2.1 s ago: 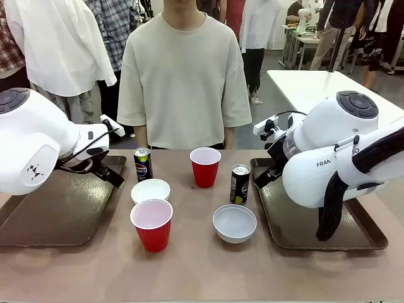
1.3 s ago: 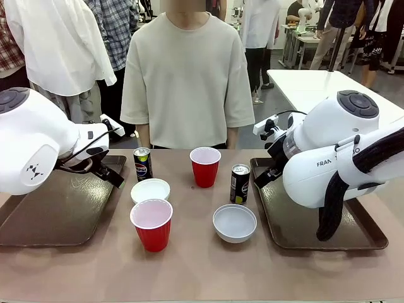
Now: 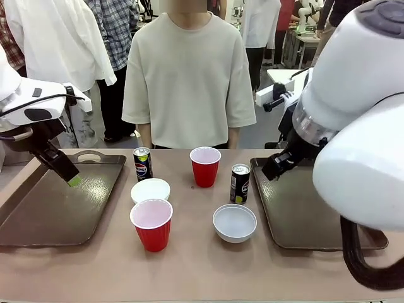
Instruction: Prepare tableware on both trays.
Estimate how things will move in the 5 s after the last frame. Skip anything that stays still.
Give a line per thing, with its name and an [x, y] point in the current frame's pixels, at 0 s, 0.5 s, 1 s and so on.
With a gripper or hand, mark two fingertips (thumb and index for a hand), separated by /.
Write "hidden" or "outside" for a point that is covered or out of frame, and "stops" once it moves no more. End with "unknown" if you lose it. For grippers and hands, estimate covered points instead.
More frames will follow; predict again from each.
black Pepsi can: [143, 165] [143, 165] [143, 165] [143, 165] [143, 165] [143, 165] [143, 165] [143, 165] [168, 107] [186, 52] [168, 75]
hand on the left: outside outside outside outside outside [154, 143]/[145, 146] [149, 138]/[131, 144] [154, 160]/[136, 165] [167, 95]/[172, 108] [176, 46]/[200, 48] [163, 64]/[175, 69]
robot's left gripper: [74, 181]/[51, 162] [80, 157]/[66, 156] [49, 132]/[48, 155] [53, 125]/[50, 150] stops
robot's right gripper: [308, 157]/[275, 176] [308, 131]/[282, 124] [344, 116]/[334, 90] [338, 149]/[329, 124] [336, 158]/[325, 134] [337, 158]/[327, 133] [319, 163]/[301, 141] [279, 176]/[248, 167] [282, 181]/[250, 175] [280, 209]/[247, 206] [273, 217]/[241, 214]

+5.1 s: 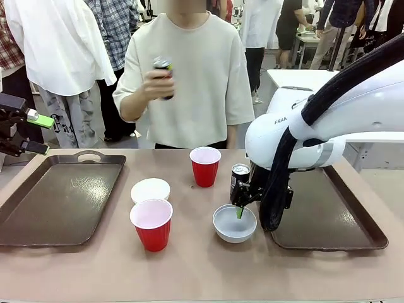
black Pepsi can: [164, 80] [97, 147] [70, 174] stops
black Pepsi can: [239, 184] [239, 184] [239, 184] [239, 184] [239, 184] [239, 184] [239, 184] [239, 184] [239, 184] [239, 184] [259, 162]
light grey bowl: [235, 223] [235, 223] [232, 222] [232, 216] [240, 192] [264, 160] [306, 150] [320, 179] [318, 193] [335, 199] [348, 204]
dark brown tray: [314, 203] [308, 206] stops
hand on the left: [160, 68]/[170, 73] [102, 141]/[88, 142] [68, 149]/[56, 147] [58, 128]/[56, 124] outside outside outside outside outside outside outside
hand on the right: outside outside outside outside outside outside outside [218, 129]/[219, 134] [224, 150]/[241, 154] [229, 173]/[253, 175] [247, 158]/[270, 156]
robot's right gripper: [271, 219]/[240, 216] [258, 220]/[243, 219] [249, 217]/[248, 217] [250, 218]/[249, 218] [262, 189]/[261, 189] [272, 163]/[271, 163] [331, 150]/[330, 150] [344, 181]/[342, 181] [340, 193]/[338, 193] [355, 208]/[354, 208] [379, 204]/[377, 204]

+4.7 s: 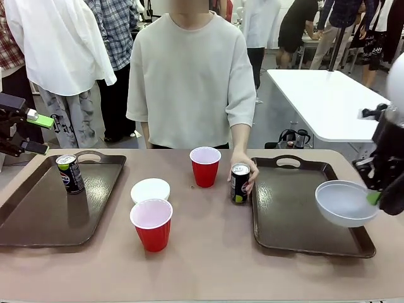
black Pepsi can: [239, 184] [271, 148] [313, 174] stops
light grey bowl: [347, 203] [349, 205] [350, 206] [336, 205] [322, 200] [313, 202] [313, 211] stops
hand on the left: outside outside outside outside outside outside outside outside outside [160, 138]/[157, 141] [185, 147]/[178, 161]
hand on the right: [229, 179]/[251, 181] [258, 144]/[283, 140] [304, 174]/[326, 167] [292, 153]/[302, 146] outside outside outside outside outside outside outside
robot's right gripper: [374, 202]/[372, 202] [377, 205]/[375, 205] [378, 204]/[376, 204] [364, 209]/[363, 208] [344, 199]/[343, 199] [333, 203]/[332, 202] [345, 212]/[321, 210] [349, 204]/[328, 201] [339, 170]/[319, 147] [333, 137]/[329, 98] [332, 142]/[325, 104]

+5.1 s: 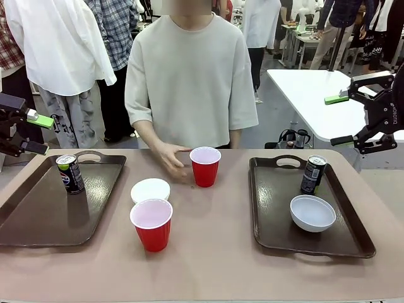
red plastic cup: [205, 167] [204, 163] [197, 128] [177, 55] [138, 108] [99, 164] [97, 173] stops
hand on the left: [191, 150]/[183, 166] [199, 150]/[195, 167] [189, 122]/[194, 137] [164, 63]/[191, 64] [142, 108]/[136, 113] [117, 159]/[86, 163] [117, 167]/[91, 165] [116, 155]/[101, 155] outside outside outside
robot's left gripper: [52, 126]/[48, 150] [86, 127]/[71, 143] [127, 143]/[105, 140] [128, 151]/[106, 145] [115, 161]/[93, 153] [70, 180]/[51, 171] [92, 176]/[71, 169] [130, 174]/[104, 170] [136, 175]/[110, 171] [149, 191]/[123, 187] [146, 195]/[126, 192]

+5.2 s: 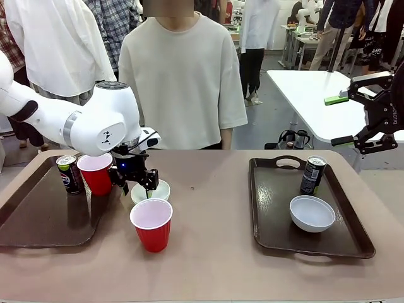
red plastic cup: [152, 225] [152, 225] [152, 225] [152, 223] [151, 213] [152, 172] [174, 64] [219, 107] [254, 145] [285, 174] [285, 174]
white bowl: [150, 194] [151, 193] [153, 186] [133, 164] [89, 158] [56, 154] [59, 155] [62, 162] [63, 177] [64, 194] [69, 201]
hand on the right: outside outside [218, 149]/[222, 155] [205, 160]/[208, 171] [179, 175]/[183, 199] [163, 159]/[157, 190] [192, 69]/[163, 84] [227, 102]/[222, 121] [252, 132]/[260, 142] [273, 155]/[290, 151] outside
robot's left gripper: [141, 197]/[135, 196] [140, 193]/[137, 193] [139, 188]/[138, 188] [116, 152]/[115, 152] [95, 146]/[94, 146] [38, 152]/[36, 151] [42, 152]/[41, 152] [42, 154]/[41, 153] [49, 192]/[48, 192] [47, 191]/[46, 191] [53, 198]/[52, 198]

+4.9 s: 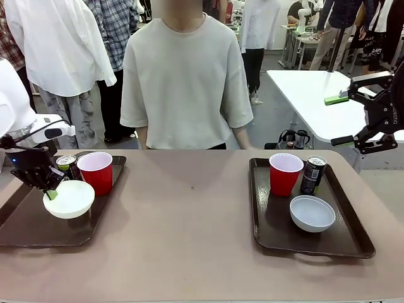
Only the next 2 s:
white bowl: [69, 199] [69, 208] [68, 211] stops
robot's left gripper: [53, 197]/[51, 197] [59, 207]/[46, 205] [59, 202]/[44, 200] [75, 189]/[48, 187] [107, 129]/[86, 148]

